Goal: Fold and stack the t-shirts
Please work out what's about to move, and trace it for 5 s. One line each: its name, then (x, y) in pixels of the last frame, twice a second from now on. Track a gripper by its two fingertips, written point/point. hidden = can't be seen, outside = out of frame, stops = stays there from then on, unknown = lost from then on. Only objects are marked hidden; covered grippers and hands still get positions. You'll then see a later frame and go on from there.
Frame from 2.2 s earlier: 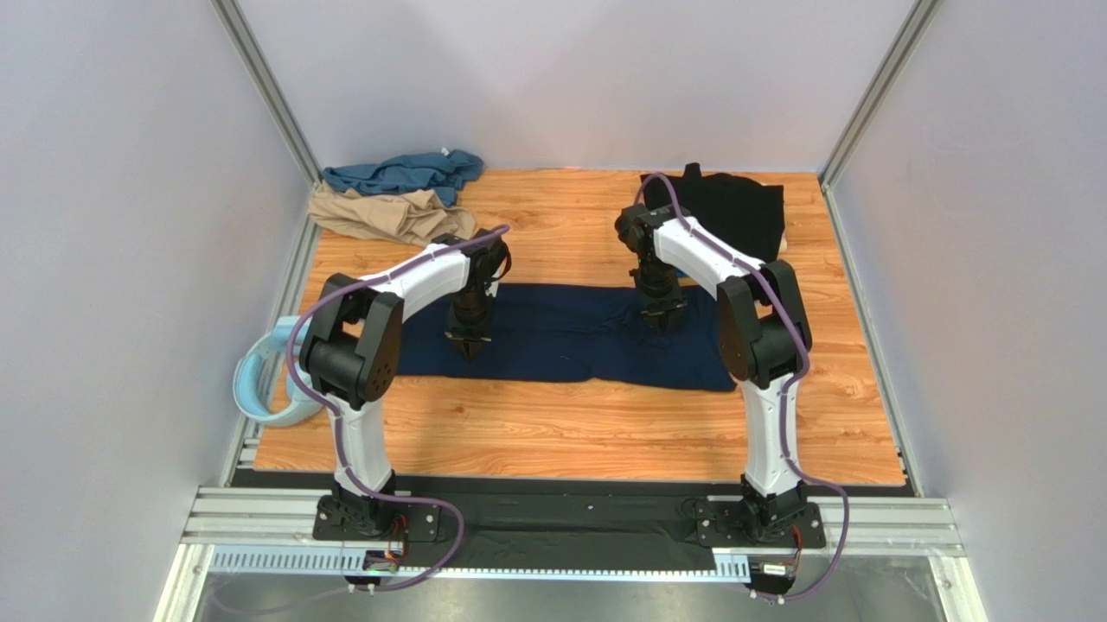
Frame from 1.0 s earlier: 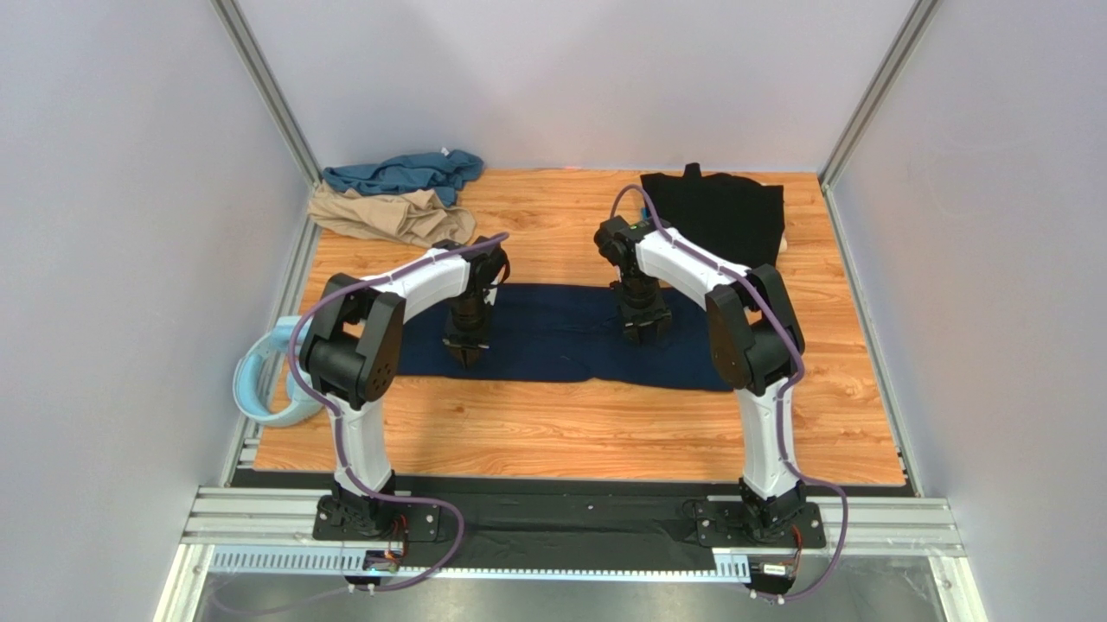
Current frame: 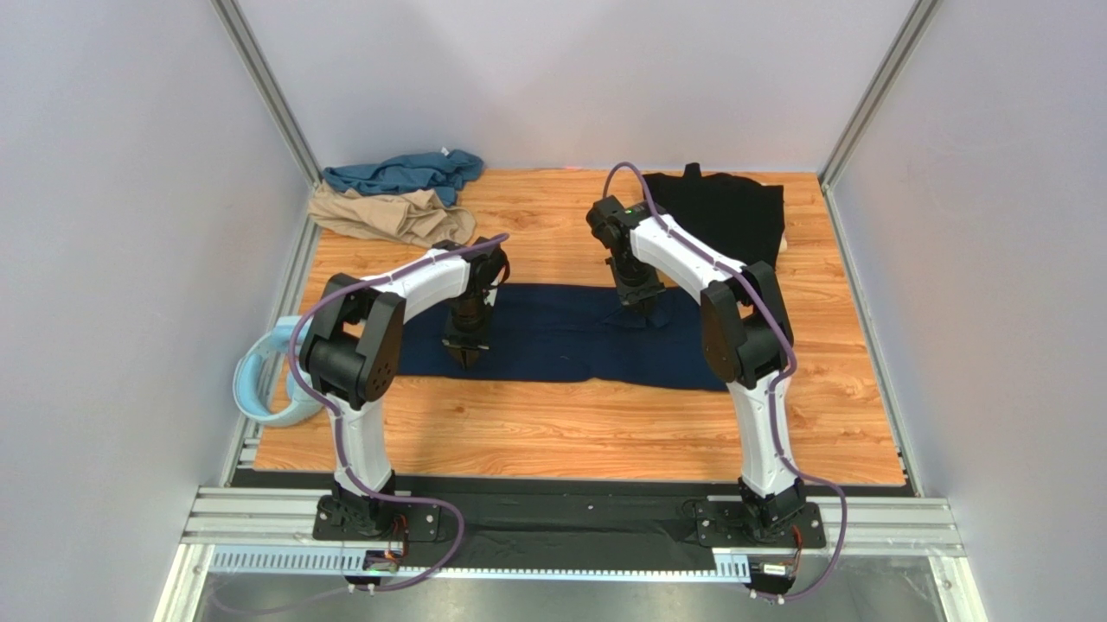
robot's right gripper: (647, 313)/(647, 313) (640, 304)/(640, 304) (624, 295)/(625, 295) (630, 280)/(636, 278) (662, 289)/(669, 288) (650, 307)/(657, 306) (629, 310)/(635, 309) (600, 291)/(609, 290) (632, 287)/(643, 286) (647, 308)/(656, 307) (630, 312)/(638, 311)

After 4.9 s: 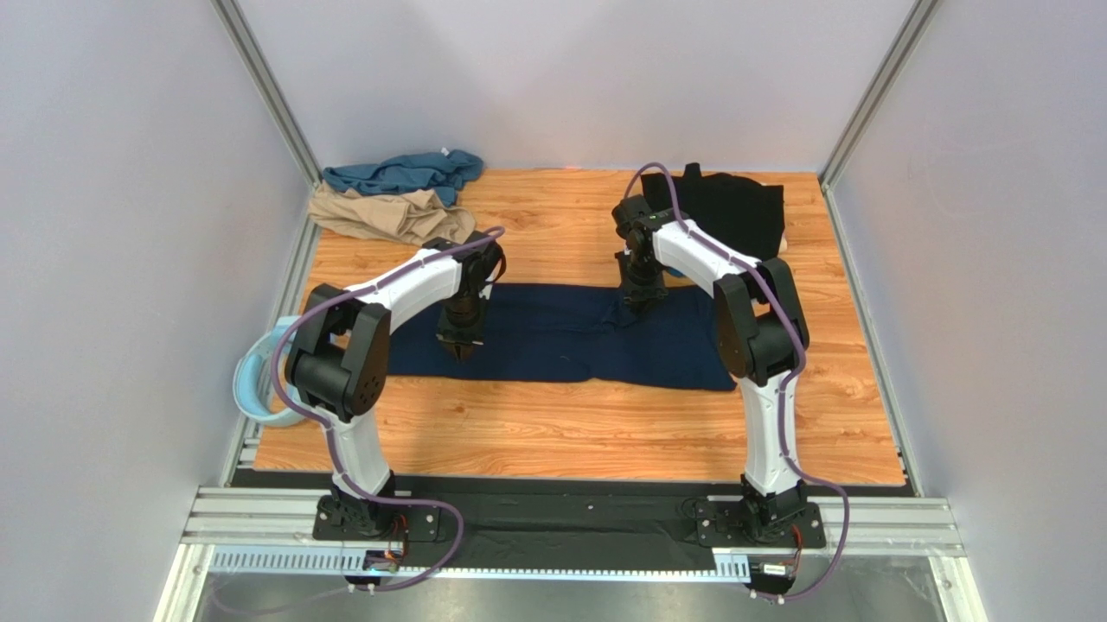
navy blue t-shirt: (529, 333) (529, 333) (529, 333) (529, 333) (529, 333) (529, 333) (529, 333) (529, 333) (520, 346) (497, 357) (504, 359)
robot's left gripper: (461, 358)/(462, 359) (462, 356)/(463, 356) (465, 357)/(467, 358) (465, 362)/(467, 362) (462, 362)/(463, 362) (458, 366)/(460, 366) (453, 367)/(455, 367) (465, 360)/(465, 360) (469, 393)/(469, 393) (466, 441)/(466, 441) (516, 427)/(516, 427)
robot's right gripper: (633, 312)/(642, 311) (608, 304)/(617, 303) (611, 294)/(621, 293) (645, 311)/(656, 311) (633, 329)/(643, 329) (606, 312)/(615, 312) (625, 307)/(635, 308) (656, 361)/(661, 361) (629, 341)/(629, 341) (584, 295)/(584, 295) (568, 249)/(576, 252)

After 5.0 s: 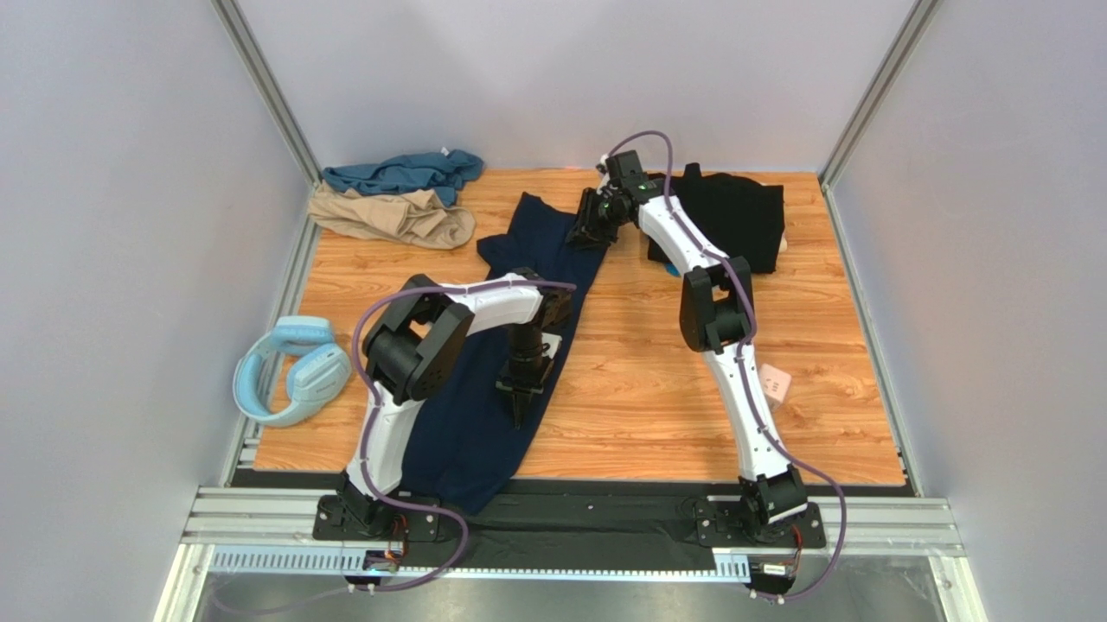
navy blue t-shirt: (505, 359) (527, 337) (545, 316) (545, 316) (545, 316) (545, 316) (541, 316) (540, 306) (547, 255) stops
robot's left gripper: (520, 426)/(520, 426) (553, 398)/(553, 398) (575, 369)/(575, 369) (485, 373)/(500, 374) (459, 415)/(476, 412) (468, 432)/(484, 428) (475, 431)/(475, 431) (472, 413)/(472, 413) (491, 292)/(491, 292) (505, 266)/(505, 266) (510, 269)/(513, 269)
robot's right gripper: (570, 243)/(579, 246) (587, 211)/(597, 217) (607, 183)/(621, 190) (618, 373)/(635, 380) (601, 412)/(619, 417) (579, 435)/(597, 441) (564, 455)/(571, 456) (564, 428)/(564, 428) (574, 321)/(574, 321) (580, 291)/(580, 291) (573, 278)/(585, 281)

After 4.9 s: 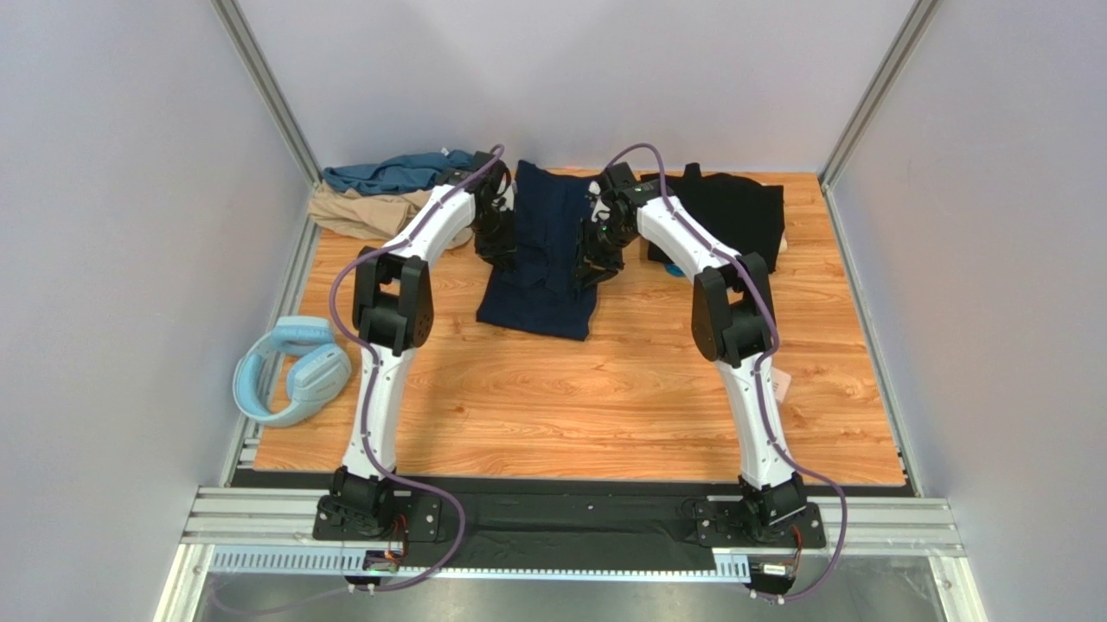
navy blue t-shirt: (547, 252) (547, 252) (545, 252) (545, 252) (545, 252) (547, 256) (550, 329) (554, 339) stops
robot's left gripper: (512, 269)/(514, 269) (504, 265)/(504, 265) (502, 256)/(506, 256) (491, 256)/(496, 255) (508, 315)/(510, 315) (511, 317)/(511, 317) (500, 414)/(500, 414) (489, 385)/(494, 386) (492, 362)/(498, 364) (487, 367)/(492, 368) (485, 371)/(490, 372)
robot's right gripper: (574, 282)/(584, 285) (582, 239)/(583, 239) (578, 251)/(587, 256) (558, 285)/(568, 287) (564, 327)/(572, 329) (571, 330)/(571, 330) (598, 414)/(598, 414) (583, 372)/(599, 369) (601, 393)/(619, 389) (601, 394)/(618, 390) (609, 389)/(609, 389)

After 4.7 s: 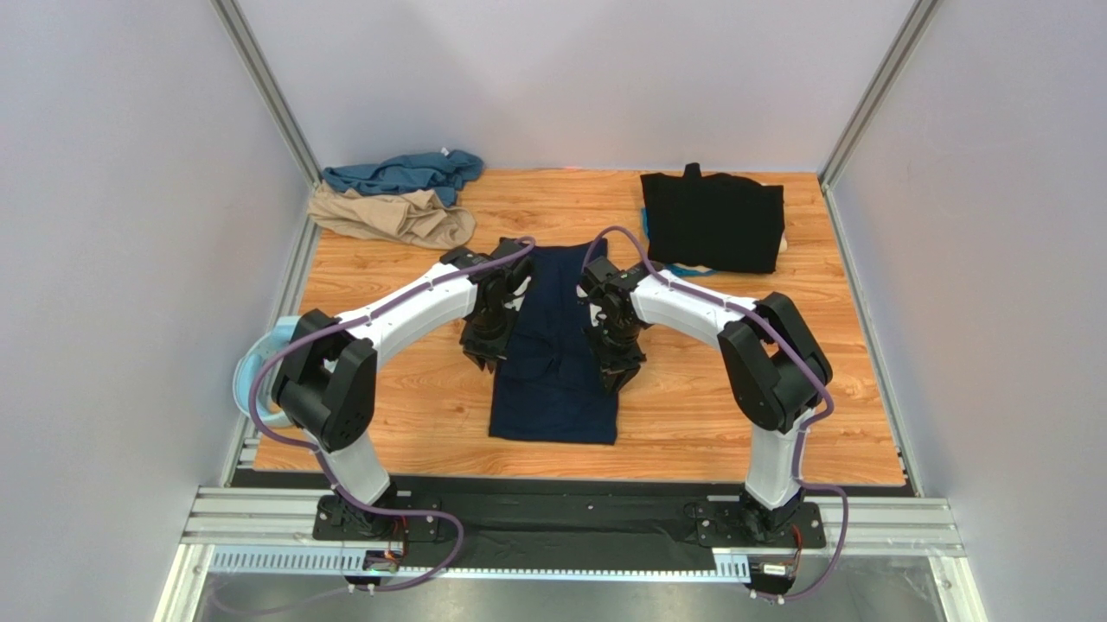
robot's left gripper: (486, 368)/(491, 369) (485, 371)/(489, 373) (492, 360)/(496, 361) (514, 341)/(518, 342) (521, 369)/(522, 370) (533, 357)/(534, 357) (517, 336)/(519, 337) (507, 334)/(508, 335) (510, 328)/(510, 328) (549, 332)/(550, 332) (546, 338)/(547, 338)
robot's right gripper: (606, 393)/(613, 391) (604, 374)/(604, 374) (606, 321)/(606, 321) (598, 326)/(598, 326) (597, 309)/(597, 309) (591, 308)/(591, 308) (590, 309)/(591, 310) (589, 301)/(594, 305) (607, 282)/(612, 285) (594, 326)/(600, 329) (582, 342)/(588, 344)

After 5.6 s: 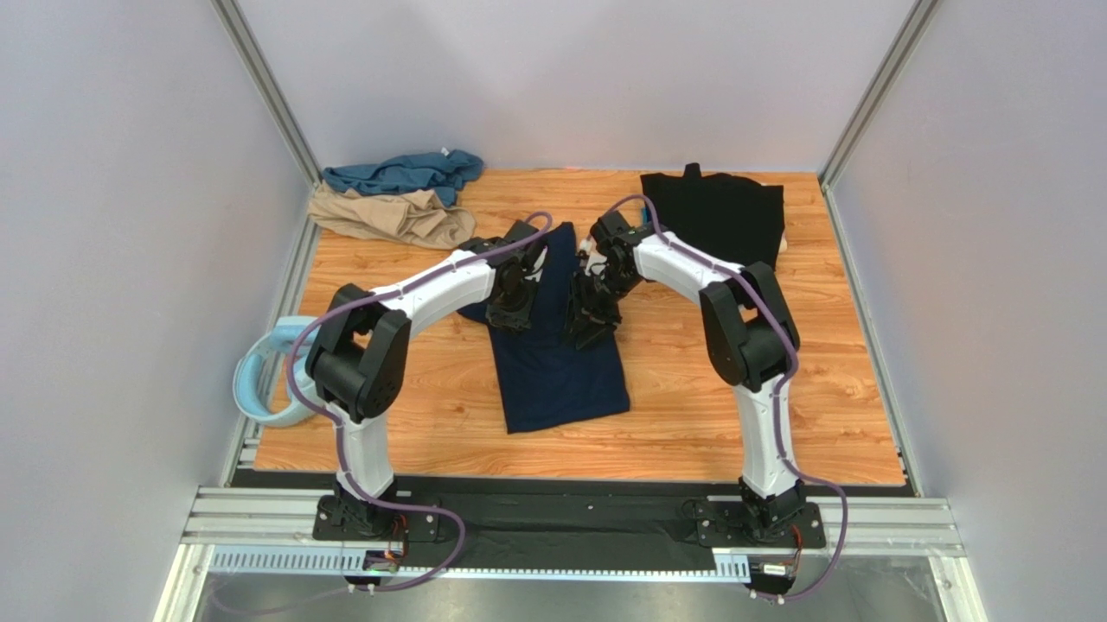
robot's left gripper: (515, 332)/(520, 333) (492, 372)/(506, 374) (477, 415)/(499, 412) (484, 421)/(505, 417) (504, 422)/(522, 418) (473, 427)/(492, 424) (481, 427)/(499, 423) (480, 412)/(498, 408) (490, 419)/(507, 416) (483, 429)/(494, 426) (473, 433)/(485, 431)
robot's right gripper: (565, 341)/(578, 345) (603, 368)/(620, 370) (625, 401)/(644, 406) (608, 392)/(625, 400) (602, 397)/(618, 405) (600, 400)/(616, 408) (585, 413)/(601, 420) stops

